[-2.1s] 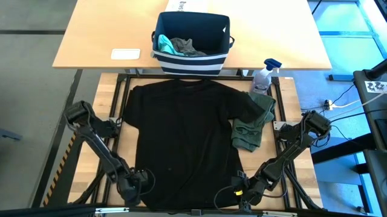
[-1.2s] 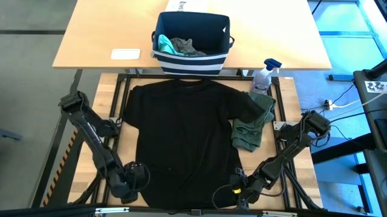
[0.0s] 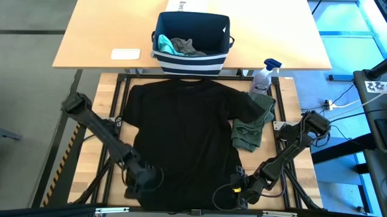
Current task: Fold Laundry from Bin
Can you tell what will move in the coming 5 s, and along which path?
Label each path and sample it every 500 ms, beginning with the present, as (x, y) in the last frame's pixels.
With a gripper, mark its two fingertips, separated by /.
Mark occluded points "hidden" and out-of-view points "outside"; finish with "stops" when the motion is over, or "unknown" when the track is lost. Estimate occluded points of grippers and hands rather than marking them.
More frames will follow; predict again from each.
robot's left gripper: (141, 192)/(141, 192) (142, 186)/(140, 191) (137, 188)/(132, 193) (131, 195)/(130, 195) (162, 159)/(162, 160) (161, 166)/(160, 170) (161, 166)/(161, 171) (162, 162)/(161, 166) (160, 168)/(160, 168) (131, 213)/(131, 214) (121, 214)/(120, 216)
robot's right gripper: (227, 195)/(227, 187) (227, 195)/(227, 187) (226, 193)/(226, 185) (226, 192)/(227, 184) (227, 191)/(227, 183) (227, 191)/(228, 183) (227, 191)/(227, 183) (227, 191)/(227, 183) (231, 192)/(231, 184) (254, 212)/(252, 203) (251, 211)/(249, 202)

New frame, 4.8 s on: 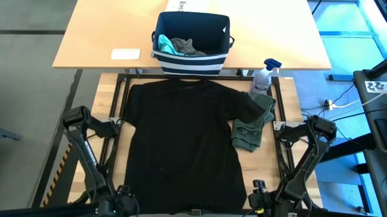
black t-shirt: (187, 143) (187, 143) (186, 144) (186, 145) (184, 139) (183, 135) stops
robot's left gripper: (122, 216)/outside (113, 215)/outside (147, 152)/(148, 155) (150, 130)/(152, 132) (147, 115)/(149, 117) (156, 111)/(157, 112) (175, 126)/(176, 129) (186, 156)/(186, 159) (187, 163)/(187, 165) (190, 158)/(190, 161) (190, 157)/(191, 160)
robot's right gripper: (251, 211)/(249, 202) (246, 209)/(245, 200) (224, 164)/(225, 155) (214, 125)/(220, 122) (216, 113)/(222, 110) (205, 118)/(209, 113) (235, 185)/(234, 176) (236, 189)/(238, 181) (242, 198)/(243, 189) (235, 186)/(237, 179) (222, 169)/(224, 161)

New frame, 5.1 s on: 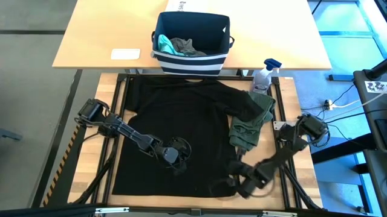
robot's left gripper: (190, 157)/(191, 160) (190, 157)/(191, 160) (190, 157)/(191, 160) (190, 158)/(190, 160) (190, 159)/(190, 161) (181, 179)/(180, 182) (135, 190)/(134, 196) (118, 194)/(117, 200) (118, 191)/(117, 197) (117, 191)/(116, 193) (118, 192)/(118, 192)
robot's right gripper: (221, 162)/(224, 155) (242, 190)/(242, 181) (228, 187)/(228, 178) (222, 186)/(222, 178) (230, 193)/(229, 185) (244, 203)/(242, 194) (238, 202)/(237, 191) (233, 197)/(232, 187) (231, 195)/(231, 185) (233, 201)/(231, 191) (234, 201)/(232, 191)

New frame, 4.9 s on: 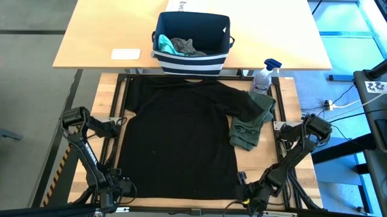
black t-shirt: (182, 136) (182, 136) (184, 138) (188, 145) (189, 154) (188, 146) (187, 133) (187, 127) stops
robot's left gripper: (118, 192)/(118, 192) (119, 192)/(119, 192) (124, 193)/(124, 193) (128, 206)/(128, 206) outside (125, 168)/(125, 168) (126, 122)/(126, 122) (128, 109)/(128, 109) (127, 104)/(127, 104) (125, 101)/(126, 102) (122, 100)/(126, 102)
robot's right gripper: (235, 202)/(232, 192) (234, 195)/(232, 190) (236, 195)/(236, 195) (248, 203)/(248, 203) outside (251, 165)/(251, 165) (249, 119)/(249, 119) (238, 107)/(238, 107) (238, 98)/(239, 98) (239, 93)/(240, 93) (236, 93)/(241, 90)

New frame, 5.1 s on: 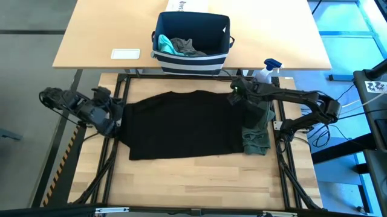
black t-shirt: (187, 125) (187, 125) (187, 126) (187, 127) (186, 129) (186, 134) (186, 144) (185, 160) stops
green folded garment: (256, 124) (256, 124) (255, 124) (255, 124) (255, 124) (255, 125) (254, 128) (255, 140) stops
robot's left gripper: (123, 100)/(126, 103) (145, 117)/(147, 121) (145, 139)/(147, 143) (143, 150)/(144, 154) (143, 155)/(144, 159) (148, 153)/(149, 157) (143, 167)/(144, 171) (142, 176)/(143, 180) (149, 147)/(152, 150) (145, 139)/(149, 141) (144, 121)/(147, 123)
robot's right gripper: (235, 91)/(241, 87) (213, 108)/(217, 101) (220, 146)/(222, 139) (225, 154)/(227, 146) (223, 151)/(227, 144) (218, 144)/(224, 140) (221, 168)/(226, 163) (228, 189)/(231, 181) (213, 156)/(218, 149) (209, 159)/(215, 153) (209, 160)/(214, 154)

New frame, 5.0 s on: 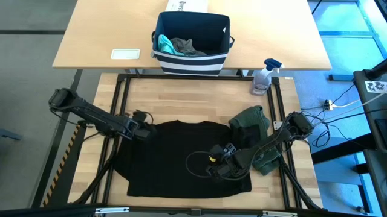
robot's left gripper: (144, 121)/(147, 123) (147, 135)/(150, 138) (152, 141)/(155, 144) (153, 139)/(156, 143) (154, 139)/(156, 143) (154, 139)/(156, 143) (154, 139)/(157, 143) (154, 139)/(157, 143) (154, 139)/(156, 143) (154, 138)/(156, 142) (163, 137)/(164, 144)
robot's right gripper: (209, 160)/(214, 154) (219, 147)/(225, 141) (248, 137)/(254, 132) (252, 135)/(259, 132) (250, 136)/(256, 133) (253, 134)/(254, 134) (233, 144)/(234, 144) (246, 140)/(246, 140) (246, 140)/(250, 139) (244, 133)/(251, 127) (232, 134)/(237, 126)

